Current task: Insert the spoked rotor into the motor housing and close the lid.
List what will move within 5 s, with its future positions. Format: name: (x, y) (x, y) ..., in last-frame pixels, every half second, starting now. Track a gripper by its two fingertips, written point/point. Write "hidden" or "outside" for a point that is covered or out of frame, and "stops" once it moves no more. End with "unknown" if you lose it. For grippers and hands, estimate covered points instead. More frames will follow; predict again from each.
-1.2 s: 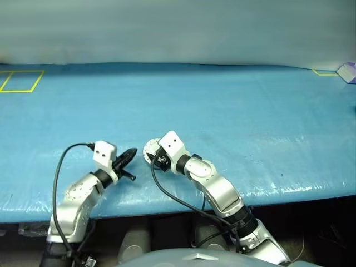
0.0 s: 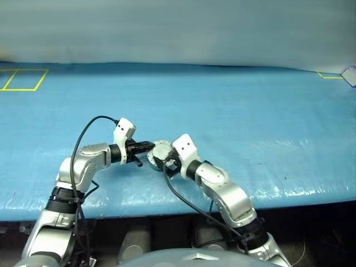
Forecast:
gray motor housing with lid: (162, 155) (162, 155) (160, 154) (162, 153) (160, 162) (167, 142) (173, 120) (160, 127) (149, 134) (140, 131) (129, 124)
left gripper: (154, 144)/(155, 146) (151, 146)/(153, 147) (147, 147)/(148, 149) (147, 153)/(148, 155) (146, 155)/(147, 157) (146, 144)/(147, 149) (146, 133)/(149, 140) (143, 129)/(151, 141) (142, 130)/(150, 143) (134, 127)/(141, 140) (124, 121)/(129, 133)
right gripper: (154, 157)/(171, 147) (161, 159)/(173, 153) (160, 156)/(166, 160) (164, 149)/(166, 161) (163, 158)/(165, 169) (172, 137)/(173, 149) (179, 116)/(179, 129) (165, 121)/(167, 135) (155, 129)/(157, 142) (163, 137)/(172, 145) (169, 145)/(185, 148)

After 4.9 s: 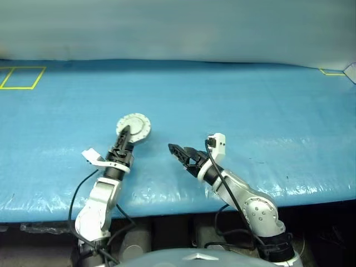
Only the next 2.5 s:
gray motor housing with lid: (133, 128) (112, 111) (132, 108) (130, 110) stops
left gripper: (128, 125)/(133, 137) (108, 105)/(113, 115) (130, 97)/(133, 112) (121, 118)/(131, 129) (114, 140)/(134, 148) (112, 149)/(136, 155)
right gripper: (169, 144)/(184, 147) (171, 151)/(190, 148) (170, 152)/(190, 149) (175, 155)/(195, 150) (180, 156)/(200, 148) (183, 154)/(204, 146)

